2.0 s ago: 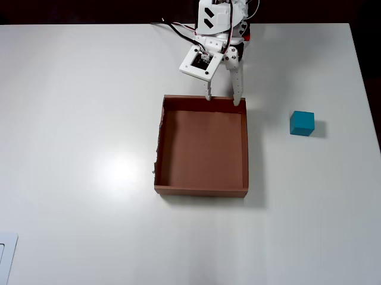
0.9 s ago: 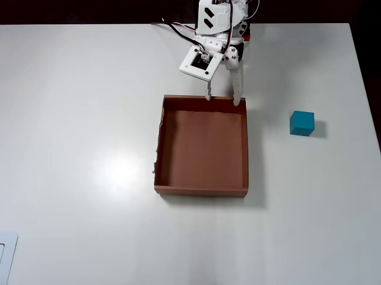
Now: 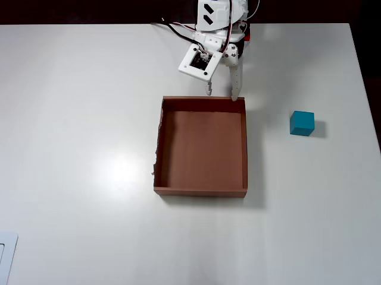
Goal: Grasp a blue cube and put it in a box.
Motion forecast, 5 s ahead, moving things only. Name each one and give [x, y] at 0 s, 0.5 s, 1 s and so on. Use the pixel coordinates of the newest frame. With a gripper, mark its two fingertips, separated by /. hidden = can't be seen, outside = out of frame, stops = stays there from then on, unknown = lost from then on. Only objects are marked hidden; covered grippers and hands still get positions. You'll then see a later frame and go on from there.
white robot gripper: [209, 95]/[234, 100] [217, 85]/[248, 89] [251, 74]/[279, 76] [268, 91]/[295, 94] [284, 109]/[312, 113] [289, 119]/[317, 123] [291, 121]/[318, 125] [292, 121]/[316, 126] stops

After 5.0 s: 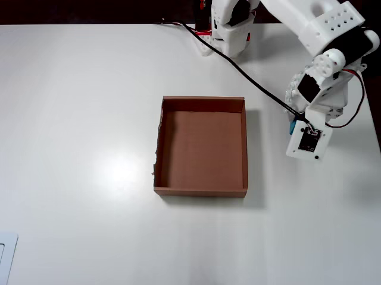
blue cube: [302, 125] [278, 131] [242, 131] [218, 131] [212, 138] [210, 142] stops
white robot gripper: [292, 120]/[314, 126] [268, 122]/[291, 132] [233, 121]/[255, 135] [209, 121]/[230, 137] [204, 130]/[223, 146] [201, 136]/[220, 151] [199, 135]/[221, 153] [195, 129]/[223, 149] [191, 93]/[222, 110] [191, 72]/[222, 85] [195, 73]/[225, 82]

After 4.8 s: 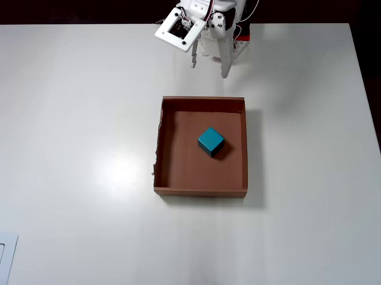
white robot gripper: [193, 68]/[224, 78] [197, 81]/[226, 89] [202, 92]/[228, 98] [207, 93]/[232, 98] [208, 93]/[235, 98] stops

